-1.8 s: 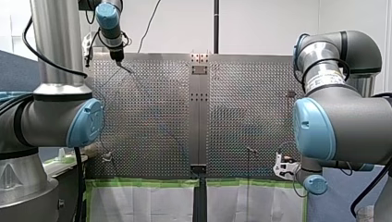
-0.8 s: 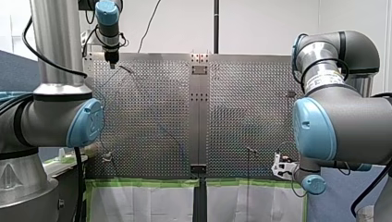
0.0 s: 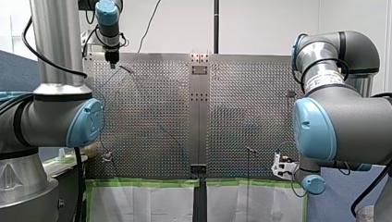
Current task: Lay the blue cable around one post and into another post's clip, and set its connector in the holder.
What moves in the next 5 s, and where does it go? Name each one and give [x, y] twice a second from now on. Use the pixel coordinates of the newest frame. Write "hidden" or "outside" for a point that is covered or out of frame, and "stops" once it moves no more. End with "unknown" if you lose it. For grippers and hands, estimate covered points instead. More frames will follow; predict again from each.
robot's left gripper: [113, 63] [123, 54] [140, 73] [152, 99] [164, 114] [183, 120] [195, 121] [192, 131] [197, 138] [199, 145] [198, 158]

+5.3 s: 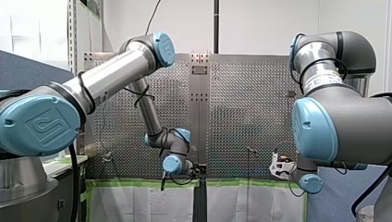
robot's left gripper: [196, 170] [200, 184] [206, 182] [203, 180] [203, 176] [202, 181] [202, 178] [204, 177] [206, 176] stops

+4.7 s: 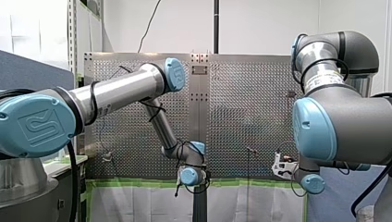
blue cable: [145, 105] [145, 106] [146, 107] [148, 110] [150, 113] [152, 115] [154, 117] stops
robot's left gripper: [208, 177] [208, 177] [208, 177] [209, 177] [216, 173] [223, 168] [226, 161] [231, 162] [231, 162] [233, 158] [234, 151]
robot's right gripper: [287, 163] [288, 163] [287, 163] [288, 163] [292, 164] [298, 166] [302, 161] [303, 157] [302, 147] [303, 143] [302, 140]

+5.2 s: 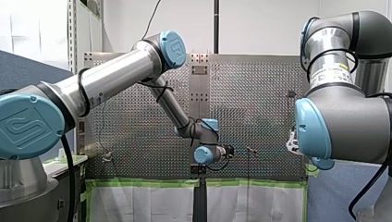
robot's left gripper: [232, 151] [229, 152] [227, 152] [226, 161] [227, 160] [226, 158] [226, 160] [226, 160] [226, 159] [226, 157] [225, 154]

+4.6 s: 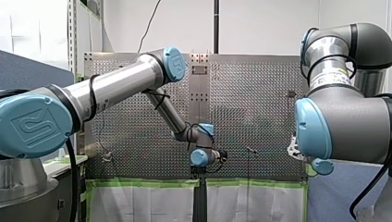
robot's left gripper: [226, 156] [224, 154] [225, 156] [229, 158] [227, 155] [237, 155] [242, 149] [237, 145] stops
robot's right gripper: [305, 145] [304, 143] [303, 145] [299, 146] [295, 147] [294, 147] stops

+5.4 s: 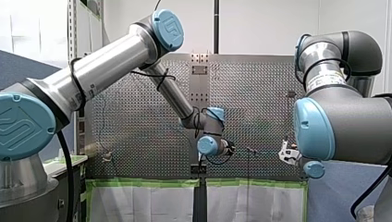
blue cable: [163, 123] [165, 124] [166, 124] [167, 125] [168, 125] [168, 126] [168, 126] [169, 126] [169, 126] [170, 125] [171, 120]
robot's left gripper: [231, 148] [225, 135] [219, 126] [212, 120] [204, 115] [194, 109] [181, 122] [168, 132] [165, 135] stops
robot's right gripper: [294, 151] [294, 151] [293, 150] [292, 151] [292, 151] [291, 151] [290, 151] [293, 151] [291, 141] [286, 128] [282, 114]

